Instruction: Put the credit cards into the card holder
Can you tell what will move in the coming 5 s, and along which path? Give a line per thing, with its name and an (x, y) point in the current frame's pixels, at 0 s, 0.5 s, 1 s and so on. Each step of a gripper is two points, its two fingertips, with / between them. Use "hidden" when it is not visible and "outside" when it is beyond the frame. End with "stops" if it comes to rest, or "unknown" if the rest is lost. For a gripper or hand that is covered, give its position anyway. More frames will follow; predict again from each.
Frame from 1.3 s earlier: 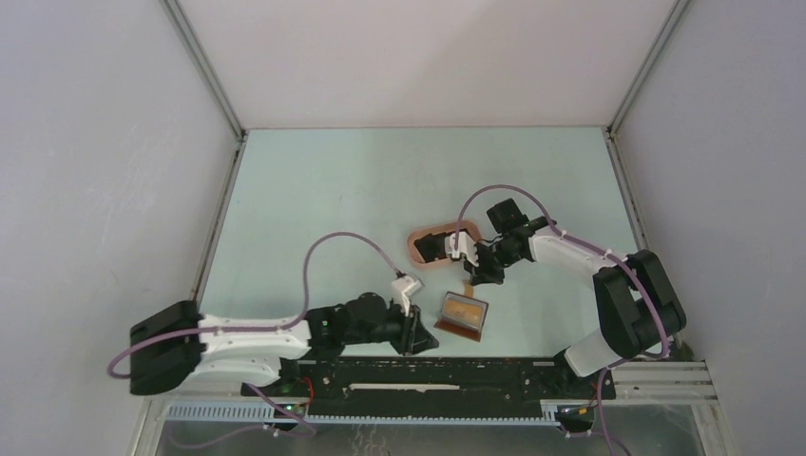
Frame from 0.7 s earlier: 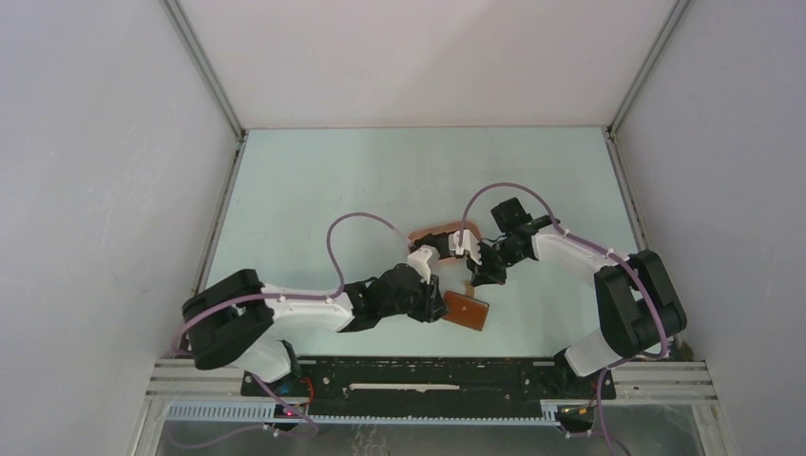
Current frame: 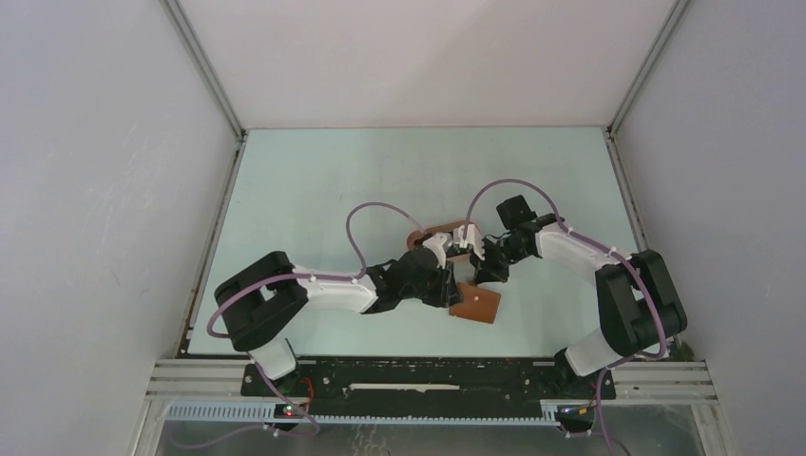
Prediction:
robot's right gripper: (473, 281)/(473, 281) (473, 283)/(473, 283) (473, 283)/(473, 283) (475, 283)/(475, 283) (476, 281)/(476, 281) (480, 288)/(480, 288) (478, 295)/(478, 295) (478, 300)/(478, 300) (475, 306)/(475, 306) (473, 309)/(473, 309) (473, 312)/(473, 312)

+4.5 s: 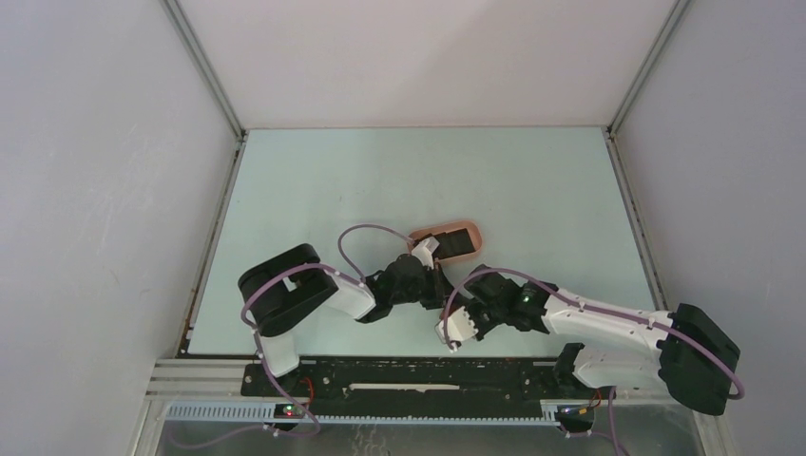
robot's left gripper: (465, 300)/(465, 300) (465, 300)/(465, 300) (459, 303)/(460, 303) (468, 300)/(468, 300) (471, 304)/(471, 304) (471, 305)/(471, 305) (470, 306)/(470, 306) (467, 308)/(467, 308) (463, 313)/(464, 312) (436, 289)/(441, 290) (356, 230)/(386, 242)
robot's right gripper: (473, 309)/(473, 309) (473, 312)/(473, 312) (473, 312)/(473, 312) (473, 312)/(473, 312) (473, 312)/(473, 312) (473, 312)/(473, 312) (473, 312)/(473, 312) (473, 312)/(473, 312) (478, 322)/(469, 308) (499, 296)/(502, 261) (511, 229)/(545, 204)

